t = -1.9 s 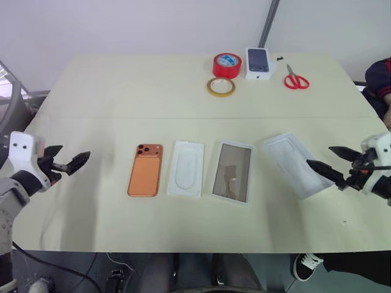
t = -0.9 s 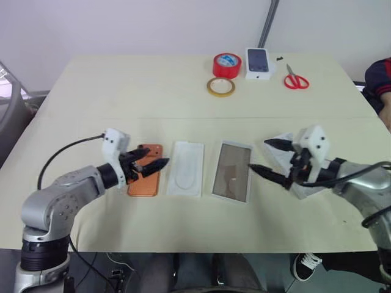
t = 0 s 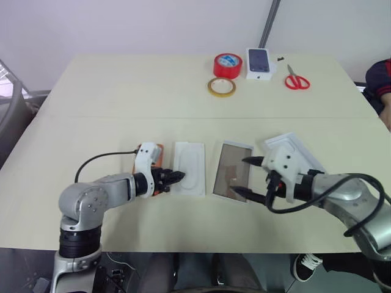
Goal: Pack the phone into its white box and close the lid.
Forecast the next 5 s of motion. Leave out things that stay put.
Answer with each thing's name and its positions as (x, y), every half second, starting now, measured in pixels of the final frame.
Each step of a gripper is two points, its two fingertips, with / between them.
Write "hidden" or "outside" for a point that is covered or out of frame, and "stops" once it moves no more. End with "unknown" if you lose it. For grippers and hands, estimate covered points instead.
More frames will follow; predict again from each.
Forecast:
white insert tray: (189, 169) (195, 167) (181, 144) (186, 144) (209, 157) (209, 166) (209, 166) (209, 171) (208, 176) stops
white box base with brown interior: (233, 172) (233, 172) (218, 171) (210, 170) (210, 170) (210, 170) (210, 170) (210, 174) (210, 178) stops
left gripper: (185, 174)/(180, 175) (184, 169)/(181, 171) (170, 149)/(168, 151) (176, 148)/(174, 150) (197, 160)/(195, 162) (197, 157)/(192, 162) (166, 157)/(148, 145) (166, 166)/(151, 150) (166, 175)/(153, 156) (150, 163)/(133, 149) (155, 176)/(141, 158)
right gripper: (230, 187)/(241, 160) (230, 211)/(236, 188) (217, 204)/(227, 183) (219, 196)/(230, 174) (240, 183)/(249, 157) (235, 157)/(240, 148) (213, 153)/(213, 150) (209, 175)/(209, 172) (205, 196)/(205, 194) (196, 170)/(196, 168) (201, 159)/(202, 157)

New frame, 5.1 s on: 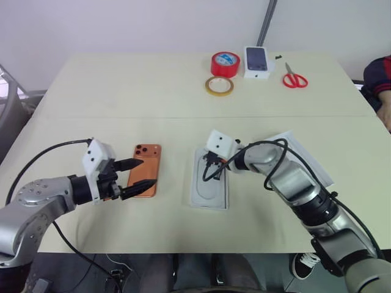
orange smartphone: (145, 170) (145, 170) (145, 170) (145, 170) (145, 170) (152, 170) (159, 170) (165, 166) (172, 161) (180, 156) (199, 170)
left gripper: (157, 180)/(144, 161) (158, 179)/(144, 160) (158, 178)/(145, 159) (136, 163)/(115, 157) (142, 168)/(124, 170) (159, 173)/(141, 176) (171, 176)/(154, 180) (173, 169)/(160, 173) (175, 161)/(167, 165) (177, 153)/(174, 156) (194, 163)/(191, 165)
right gripper: (203, 158)/(203, 156) (208, 163)/(209, 161) (213, 168)/(214, 165) (180, 161)/(180, 159) (167, 174)/(167, 172) (169, 174)/(169, 172) (170, 175)/(170, 172) (184, 171)/(184, 169) (202, 166)/(202, 164) (219, 162)/(219, 160) (233, 162)/(233, 160)

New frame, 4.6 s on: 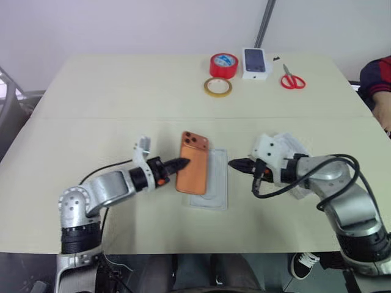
orange smartphone: (193, 163) (201, 172) (209, 181) (209, 181) (209, 180) (211, 177) (211, 177) (214, 178) (246, 185) (271, 191) (268, 190)
white insert tray: (210, 177) (210, 177) (210, 177) (210, 177) (210, 177) (210, 177) (210, 177) (214, 178) (246, 185) (271, 191) (268, 190)
white box base with brown interior: (210, 178) (210, 178) (210, 178) (210, 178) (210, 178) (210, 178) (210, 178) (214, 178) (246, 186) (271, 192) (268, 190)
white box lid with orange phone picture: (298, 165) (298, 165) (298, 165) (298, 165) (298, 165) (298, 165) (298, 165) (298, 165) (303, 168) (307, 170) (303, 168)
left gripper: (190, 160)/(188, 163) (195, 163)/(192, 166) (200, 167)/(195, 169) (181, 180)/(167, 170) (168, 203)/(161, 176) (169, 197)/(164, 174) (176, 173)/(176, 171) (196, 174)/(196, 172) (227, 183)/(226, 181) (247, 187)/(247, 185) (229, 174)/(229, 171)
right gripper: (228, 164)/(229, 162) (234, 161)/(234, 159) (239, 159)/(239, 157) (219, 187)/(219, 185) (205, 216)/(205, 215) (215, 195)/(215, 193) (239, 173)/(239, 171) (232, 178)/(232, 176) (263, 184)/(264, 182) (291, 188)/(292, 185) (297, 184)/(301, 180)

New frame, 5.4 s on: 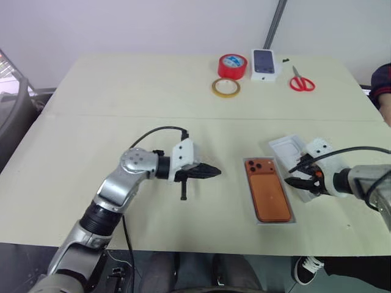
white box lid with orange phone picture: (303, 168) (302, 165) (265, 163) (229, 170) (243, 176) (258, 178) (260, 181) (263, 182) (270, 186) (273, 190) (274, 189)
left gripper: (221, 173)/(221, 171) (218, 175)/(218, 173) (208, 161)/(207, 158) (204, 150)/(204, 148) (236, 163)/(236, 162) (245, 165)/(244, 163) (232, 163)/(231, 161) (240, 179)/(240, 177) (250, 183)/(249, 181) (254, 191)/(253, 189) (252, 195)/(251, 192)
right gripper: (284, 180)/(296, 178) (284, 171)/(289, 177) (253, 165)/(256, 168) (218, 164)/(221, 167) (248, 160)/(251, 163) (282, 159)/(286, 160) (285, 170)/(287, 168) (282, 175)/(283, 173) (287, 179)/(288, 177) (291, 186)/(293, 184) (290, 180)/(291, 178)

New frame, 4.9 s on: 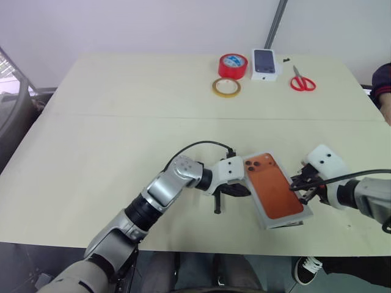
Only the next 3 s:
left gripper: (251, 195)/(250, 192) (254, 195)/(254, 193) (257, 195)/(257, 193) (252, 191)/(251, 189) (257, 180)/(256, 178) (242, 167)/(242, 165) (180, 128)/(180, 126)
right gripper: (290, 179)/(291, 177) (293, 184)/(294, 182) (294, 193)/(295, 191) (297, 197)/(298, 195) (293, 211)/(293, 209) (291, 202)/(292, 200) (295, 148)/(296, 146)

